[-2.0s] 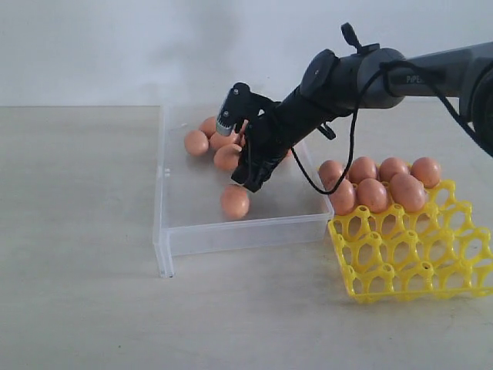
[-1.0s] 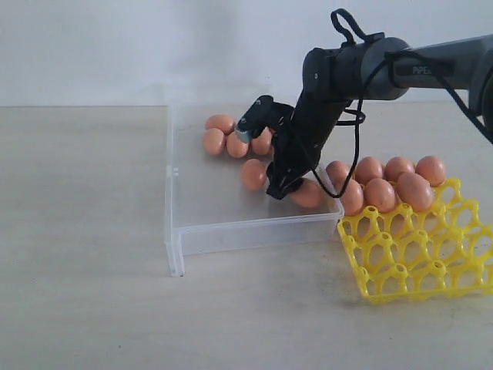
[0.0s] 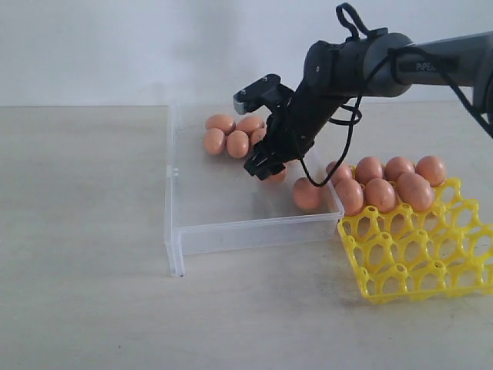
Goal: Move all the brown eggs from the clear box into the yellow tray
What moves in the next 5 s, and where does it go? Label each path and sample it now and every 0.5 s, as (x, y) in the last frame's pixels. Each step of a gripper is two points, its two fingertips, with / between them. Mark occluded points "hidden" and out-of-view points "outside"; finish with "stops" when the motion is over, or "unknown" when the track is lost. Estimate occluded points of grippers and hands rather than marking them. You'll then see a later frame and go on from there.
brown egg: (273, 170) (290, 162) (307, 154) (350, 136) hidden hidden hidden (456, 178) (450, 185) (445, 190) (441, 190)
robot's right gripper: (259, 174)/(278, 159) (259, 176)/(278, 166) (241, 111)/(266, 107) (323, 122)/(355, 116) outside (478, 64)/(488, 78) (447, 146)/(462, 151) (438, 175)/(453, 173) (438, 168)/(453, 167) (421, 174)/(439, 173) (418, 169)/(436, 168)

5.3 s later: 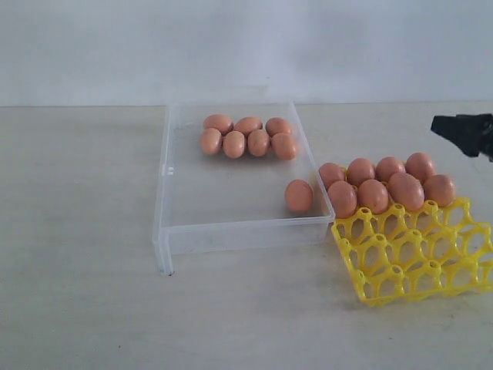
robot's right gripper: (434, 126)/(454, 125) (392, 49)/(392, 49) (322, 47)/(323, 47) (317, 154)/(317, 154) (294, 178)/(295, 178) (264, 168)/(292, 160) (271, 187)/(299, 181) (271, 185)/(299, 180) (278, 181)/(306, 174) (281, 192)/(308, 185) (281, 202)/(307, 195)

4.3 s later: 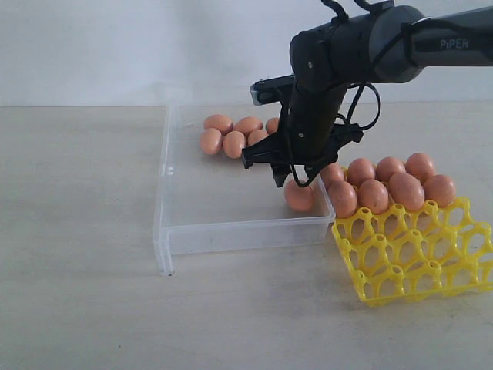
brown egg: (299, 196) (297, 198) (292, 196) (281, 162) (274, 54) (339, 47) (401, 96) (375, 173) (361, 192) (352, 209) (354, 214)
robot's right gripper: (279, 181)/(307, 173) (281, 202)/(308, 194) (278, 199)/(303, 192) (267, 181)/(292, 175) (245, 28)/(276, 27) (324, 67)/(360, 61) (387, 26)/(405, 34) (361, 193)/(370, 188) (362, 198)/(376, 190) (338, 216)/(351, 201) (341, 222)/(354, 209)

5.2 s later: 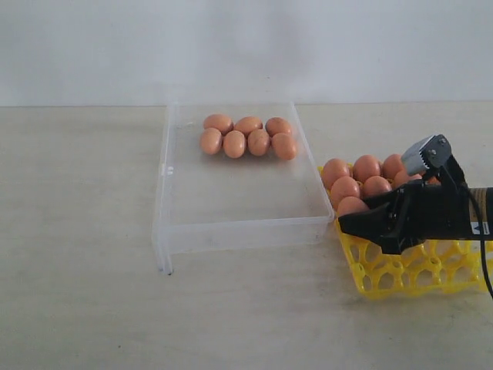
robot's right gripper: (341, 222)/(355, 208) (338, 204)/(356, 191) (349, 140)/(372, 126) (377, 112)/(377, 112) (377, 214)/(377, 214) (369, 215)/(369, 215) (368, 224)/(368, 224) (340, 121)/(340, 121) (264, 135)/(264, 135) (272, 135)/(272, 135) (257, 124)/(277, 116)

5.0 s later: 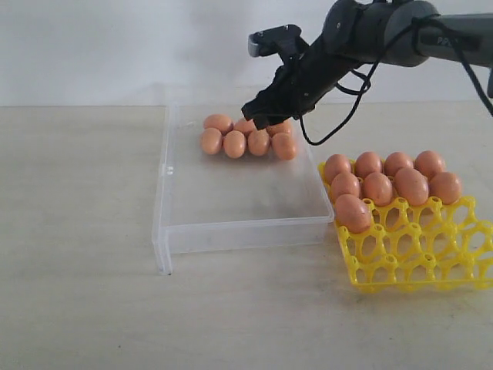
brown egg: (284, 146) (284, 146) (290, 153) (295, 160) (300, 165) (290, 155) (273, 137) (302, 121) (420, 116) (418, 159) (412, 197)
brown egg: (234, 144) (234, 144) (239, 143) (243, 143) (246, 143) (251, 146) (256, 147) (267, 151) (283, 156) stops
brown egg: (259, 143) (259, 143) (263, 141) (265, 146) (268, 150) (273, 153) (279, 153) (292, 157) (308, 163) stops
brown egg: (211, 141) (211, 141) (214, 136) (219, 136) (224, 136) (230, 136) (233, 136) (237, 137) (239, 140) (253, 141) (263, 142)
brown egg: (218, 124) (218, 124) (233, 123) (237, 123) (240, 123) stops
brown egg: (248, 126) (248, 126) (261, 124) (265, 128) (268, 131) (272, 132) (277, 132) stops
brown egg: (278, 127) hidden hidden hidden hidden hidden hidden (302, 129) stops
clear plastic box: (241, 181) (241, 181) (251, 179) (254, 179) stops
robot's right gripper: (257, 124)/(277, 116) (268, 136)/(288, 125) (270, 152)/(289, 142) (271, 160)/(290, 148) (278, 171)/(294, 157) (279, 170)/(295, 159) (260, 149)/(279, 143) (251, 105)/(272, 102) (397, 86)/(406, 95) (402, 161)/(413, 156) (387, 177)/(396, 175)

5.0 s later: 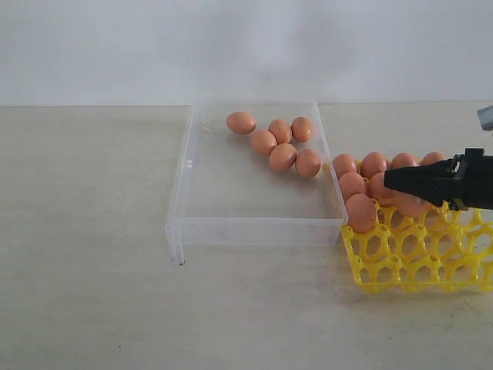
brown egg: (412, 197) (387, 208) (386, 208) (389, 207) stops
robot's right gripper: (387, 177)/(396, 175) (360, 189)/(370, 185) (357, 192)/(368, 187) (359, 188)/(372, 181) (353, 152)/(368, 145) (307, 89)/(307, 88) (305, 55)/(306, 55) (303, 95)/(303, 95) (285, 121)/(289, 120) (274, 148)/(295, 143) (273, 152)/(295, 149)

